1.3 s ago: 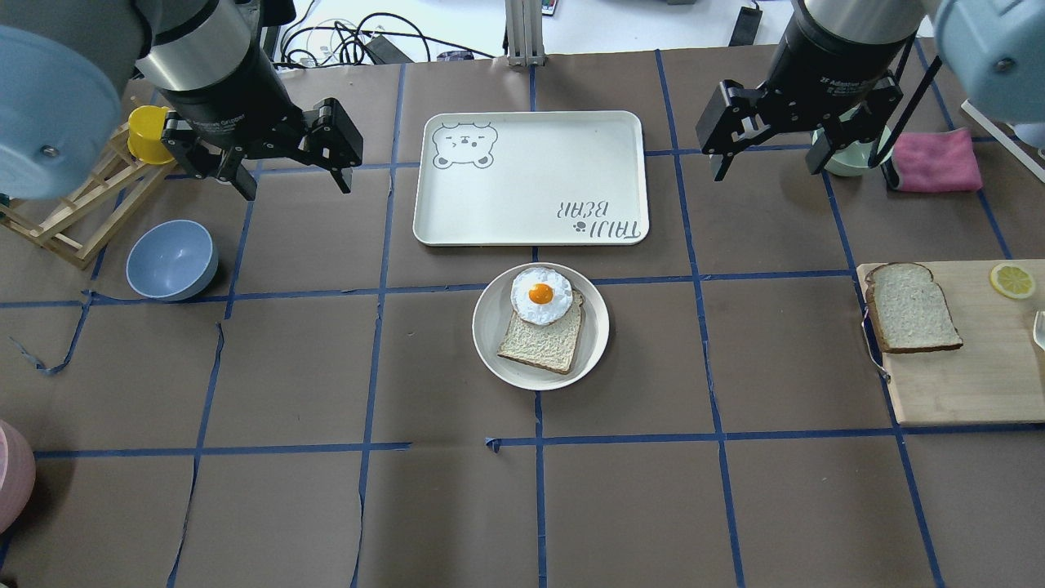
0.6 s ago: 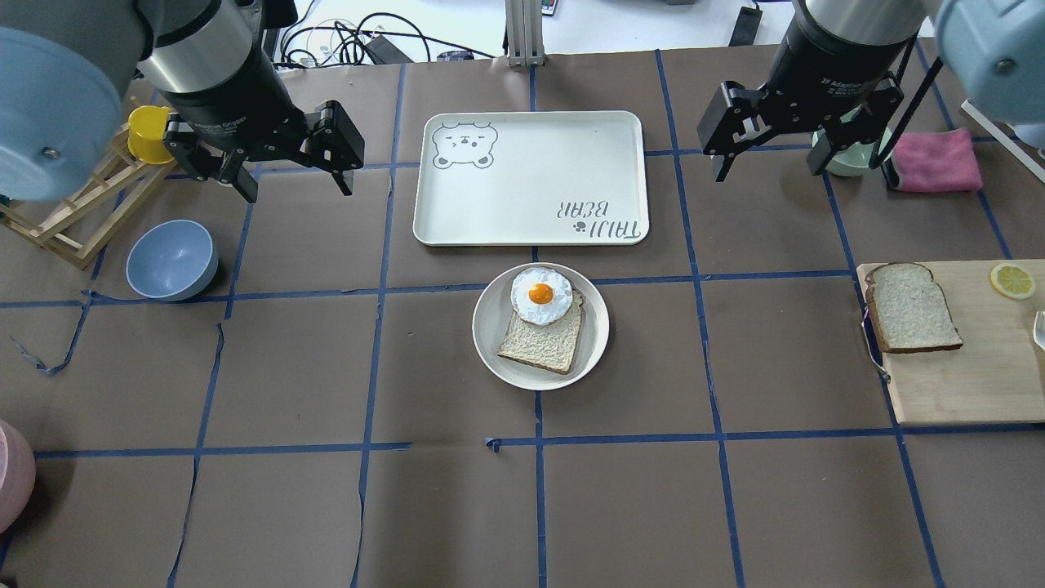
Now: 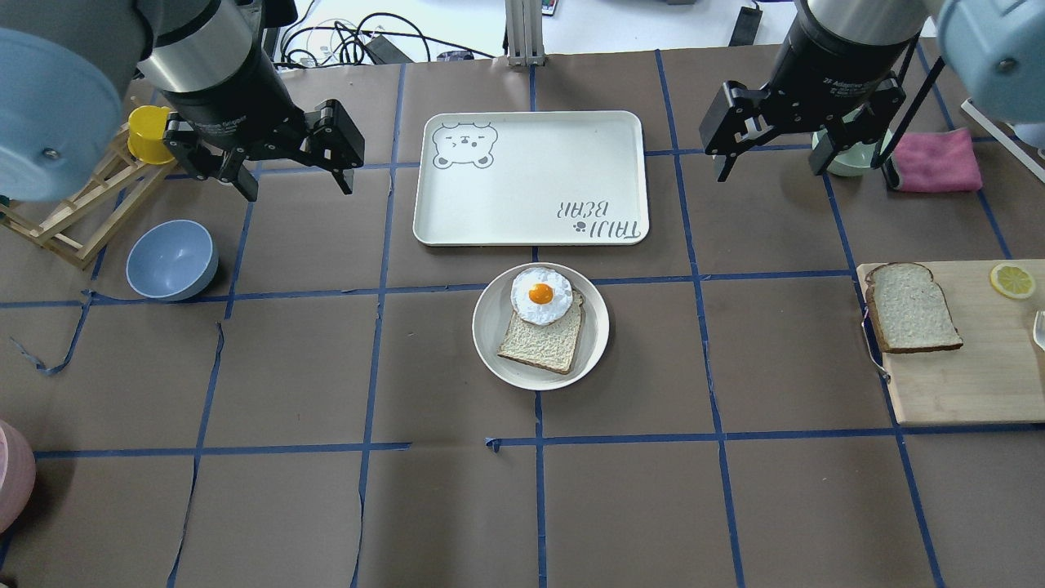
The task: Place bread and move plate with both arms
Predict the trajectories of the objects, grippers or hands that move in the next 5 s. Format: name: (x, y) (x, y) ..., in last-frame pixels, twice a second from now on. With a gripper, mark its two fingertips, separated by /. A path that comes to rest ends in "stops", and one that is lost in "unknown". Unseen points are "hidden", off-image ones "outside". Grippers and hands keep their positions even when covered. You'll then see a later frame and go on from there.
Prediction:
robot's right gripper: (722, 174)/(810, 169) (722, 175)/(811, 169) (727, 173)/(815, 168) (730, 170)/(819, 162) (755, 169)/(841, 160) (887, 206)/(952, 208) (936, 247)/(988, 248) (919, 269)/(967, 271) (913, 293)/(961, 294) (915, 304)/(961, 305) (914, 310)/(949, 311)

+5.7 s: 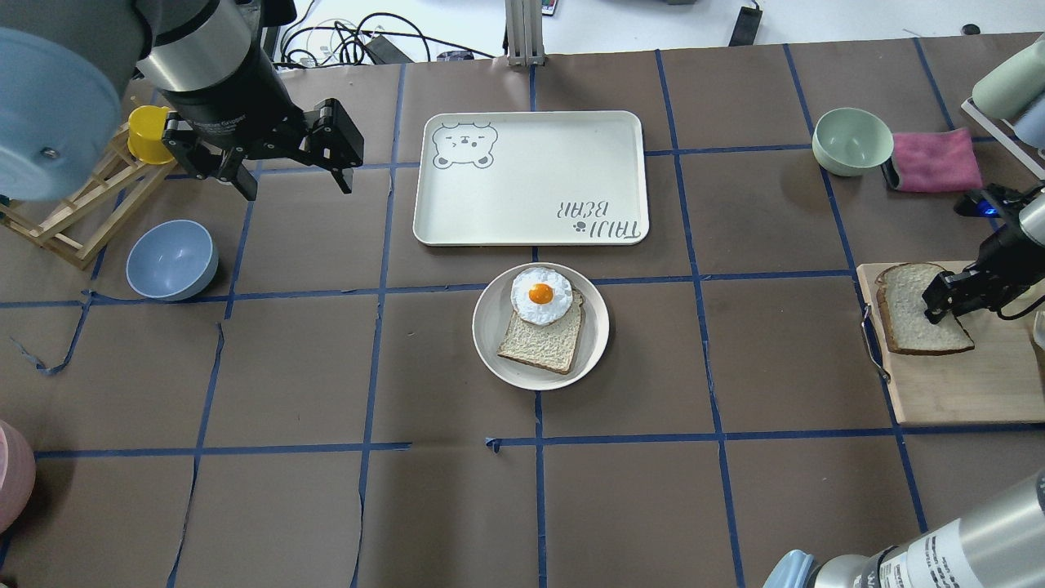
bread slice with dark crust: (923, 309) (947, 301) (972, 292) (946, 253) (837, 227) (701, 237) (526, 292) (505, 309) (496, 312) stops
robot's right gripper: (931, 319)/(945, 319) (952, 320)/(952, 320) (961, 305)/(961, 305) (947, 271)/(947, 271) (842, 221)/(842, 221) (628, 242)/(628, 242) (511, 278)/(511, 278) (487, 299)/(487, 299) (482, 301)/(482, 301) stops

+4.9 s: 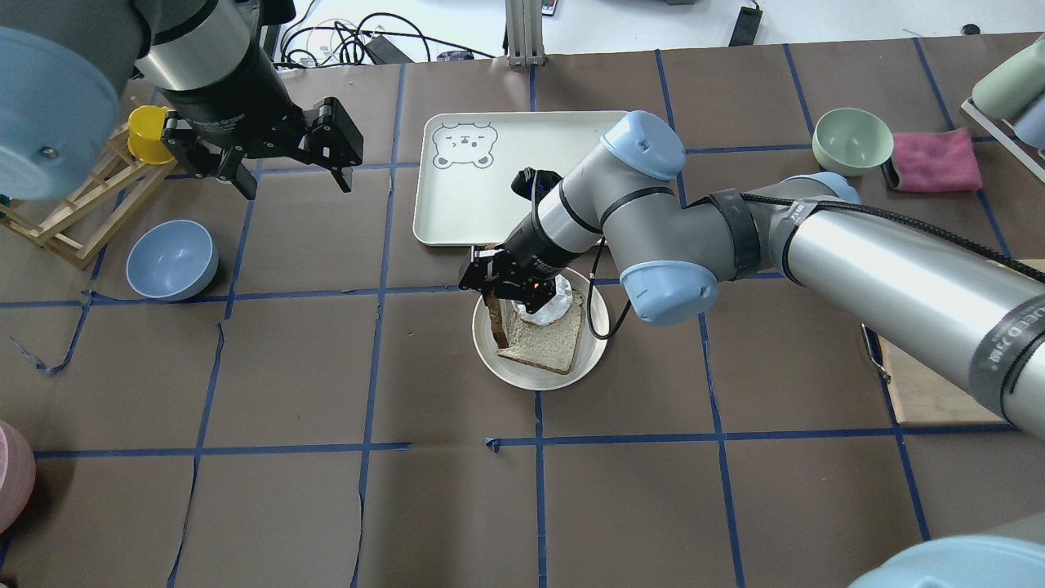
bread slice with dark crust: (496, 314) (498, 315) (509, 314) (526, 312) (528, 310) (529, 309) (529, 309) (529, 309) (528, 309) (526, 309) (521, 266)
round white plate: (540, 325) (540, 325) (540, 325) (540, 325) (540, 325) (540, 325) (540, 325) (540, 325) (539, 325) (538, 325) (532, 282)
pale square bread slice: (542, 332) (542, 332) (542, 332) (542, 332) (542, 332) (542, 332) (542, 332) (542, 332) (541, 332) (539, 332) (534, 287)
robot's left gripper: (256, 191)/(344, 184) (257, 192)/(344, 184) (256, 192)/(344, 184) (256, 192)/(344, 184) (272, 194)/(357, 184) (350, 236)/(421, 218) (402, 300)/(460, 283) (426, 322)/(476, 309) (449, 332)/(481, 324) (470, 330)/(472, 330) (467, 300)/(469, 299)
robot's right gripper: (482, 305)/(482, 305) (481, 307)/(481, 307) (501, 297)/(512, 301) (520, 282)/(566, 297) (552, 267)/(607, 278) (610, 205)/(673, 210) (706, 163)/(783, 158) (721, 140)/(807, 131) stops

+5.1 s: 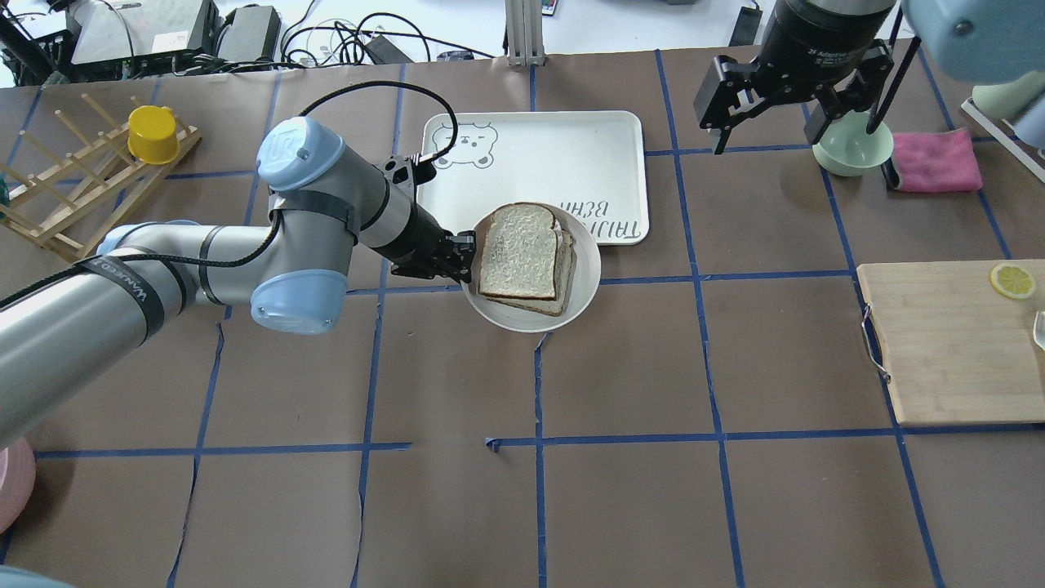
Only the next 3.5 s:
bread slice with dark crust: (519, 252) (511, 186) (510, 160) stops
round white plate: (531, 268) (525, 200) (527, 172) stops
pale square bread slice: (532, 273) (527, 205) (528, 176) stops
robot's left gripper: (461, 277)/(464, 276) (455, 192)/(457, 191) (462, 180)/(464, 179) (450, 181)/(473, 171) (407, 174)/(463, 151) (334, 194)/(409, 172) (270, 237)/(355, 230) (260, 211)/(344, 209)

